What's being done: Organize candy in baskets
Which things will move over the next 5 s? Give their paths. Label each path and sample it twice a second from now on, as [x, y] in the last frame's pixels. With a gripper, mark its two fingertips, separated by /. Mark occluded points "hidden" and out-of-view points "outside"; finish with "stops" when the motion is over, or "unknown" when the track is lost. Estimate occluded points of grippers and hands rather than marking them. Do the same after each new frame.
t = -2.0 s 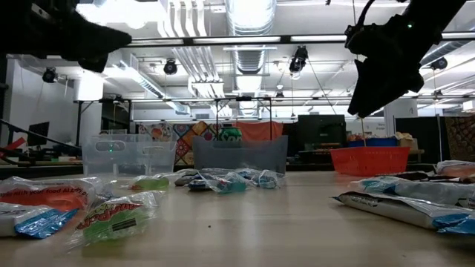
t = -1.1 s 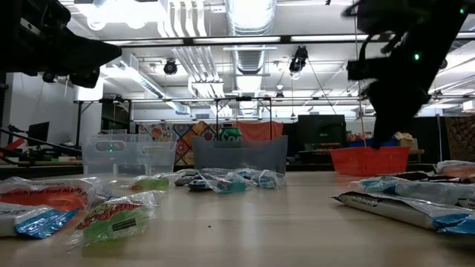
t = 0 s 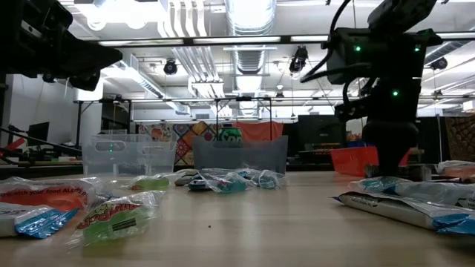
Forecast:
dark brown candy bar: [404, 173] [353, 125] [271, 97] [206, 84] [174, 95] [153, 114] [138, 149] [132, 168] stops
robot's left gripper: [119, 56]/[119, 56] [119, 56]/[119, 56] [122, 60]/[122, 60] [122, 62]/[122, 62] [122, 44]/[122, 44] [121, 22]/[121, 22] [121, 20]/[121, 20] [123, 46]/[123, 46] [138, 52]/[138, 52] [84, 106]/[84, 106] [4, 151]/[4, 151]
robot's right gripper: [386, 179]/[386, 179] [334, 123]/[334, 123] [233, 60]/[234, 61] [201, 75]/[202, 76] [168, 86]/[169, 87] [152, 100]/[155, 101] [144, 106]/[154, 108] [160, 80]/[168, 82] [224, 43]/[228, 50] [248, 53]/[251, 60] [249, 54]/[251, 61]

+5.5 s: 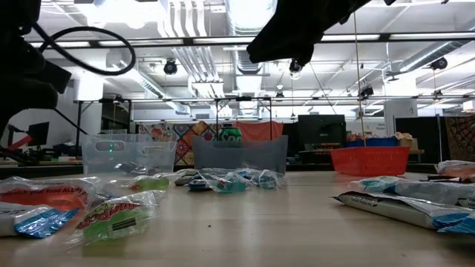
white and blue Hershey's bar: hidden hidden hidden [13, 160] [91, 99] [174, 39] [201, 47] [206, 47] [210, 47] [209, 50] [213, 61]
robot's left gripper: outside outside outside [4, 165]/[4, 165] [104, 61]/[104, 61] [186, 27]/[186, 27] [205, 32]/[205, 32] [213, 24]/[213, 24] stops
robot's right gripper: [249, 52]/[251, 60] [249, 52]/[251, 60] [250, 49]/[252, 57] [252, 52]/[254, 60] [256, 68]/[257, 74] [255, 32]/[251, 41] outside/[240, 17] [219, 2]/[212, 25] [214, 3]/[208, 25] [213, 13]/[209, 25] [211, 20]/[211, 21]

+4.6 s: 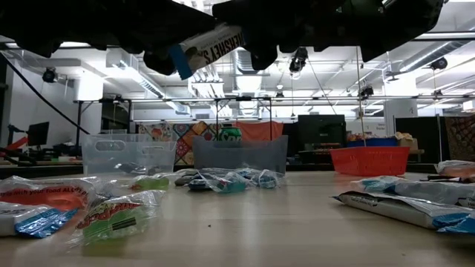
white and blue Hershey's bar: [209, 50] [215, 64] [229, 83] [260, 104] [310, 103] [351, 104] [357, 112] [364, 120] hidden hidden hidden
robot's left gripper: [212, 24]/[212, 24] [212, 26]/[212, 26] [211, 38]/[207, 28] [183, 54]/[177, 44] [93, 102]/[88, 91] outside outside outside outside outside outside
robot's right gripper: [213, 15]/[209, 26] [211, 22]/[211, 23] [217, 47]/[217, 48] [245, 75]/[245, 75] [308, 82]/[308, 82] [337, 100]/[337, 100] [345, 108]/[345, 108] [352, 115]/[353, 115] [351, 115]/[351, 115] [345, 118]/[346, 118] [337, 115]/[342, 114]

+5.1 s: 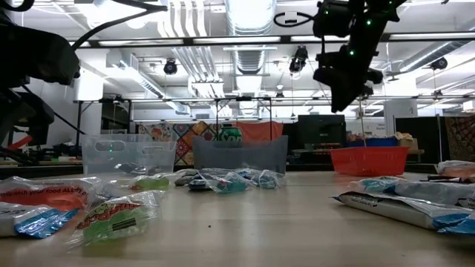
green candy in clear wrapper: [150, 183] [150, 183] [150, 183] [150, 183] [149, 183] [152, 167] [172, 99] [193, 31] [203, 17] [206, 19] [219, 62]
robot's left gripper: outside [22, 158]/[7, 153] [100, 128]/[94, 124] [141, 147]/[142, 149] [139, 179]/[142, 183] [140, 159]/[140, 159] [166, 12]/[166, 12] [183, 23]/[183, 23] [196, 17]/[196, 17] [197, 12]/[197, 11] [190, 39]/[190, 34]
robot's right gripper: [334, 111]/[339, 110] [321, 99]/[325, 100] [332, 82]/[333, 86] [336, 75]/[337, 82] [337, 80]/[339, 87] [312, 75]/[312, 82] [232, 22]/[229, 30] outside outside/[204, 6] [205, 4]/[205, 4] [213, 42]/[213, 42]

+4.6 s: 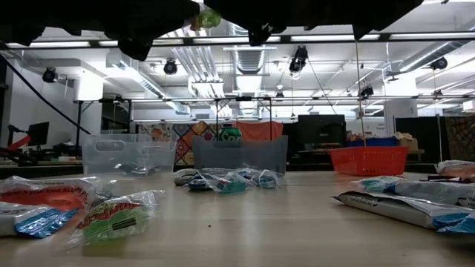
green candy in clear wrapper: [206, 19] [222, 73] [256, 119] [269, 145] [265, 157] [263, 168] stops
robot's left gripper: [198, 14]/[197, 11] [187, 44]/[188, 40] [176, 64]/[177, 61] [172, 78]/[173, 75] [113, 113]/[112, 107] outside/[5, 124] outside outside outside [15, 96]/[15, 96] outside
robot's right gripper: [205, 6]/[205, 7] [216, 56]/[216, 56] [267, 129]/[267, 129] [266, 130]/[267, 129] [259, 125]/[265, 125] [253, 119]/[260, 119] [252, 118]/[259, 119] stops

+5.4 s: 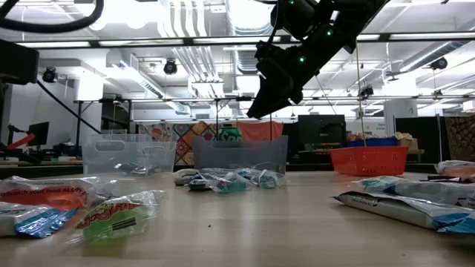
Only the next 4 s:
dark brown candy bar: hidden hidden [32, 143] [88, 98] [124, 96] [146, 123] [139, 166] stops
robot's left gripper: outside outside [29, 125]/[29, 125] [94, 73]/[94, 73] [132, 92]/[132, 92] [145, 123]/[145, 123] [143, 132]/[145, 135] [148, 128]/[149, 130] [160, 107]/[161, 108]
robot's right gripper: [249, 115]/[255, 117] [249, 115]/[255, 117] [246, 109]/[249, 112] [254, 71]/[255, 78] [268, 72]/[267, 80] [273, 75]/[271, 83] [274, 75]/[273, 84] [320, 91]/[322, 104] [388, 108]/[383, 117]

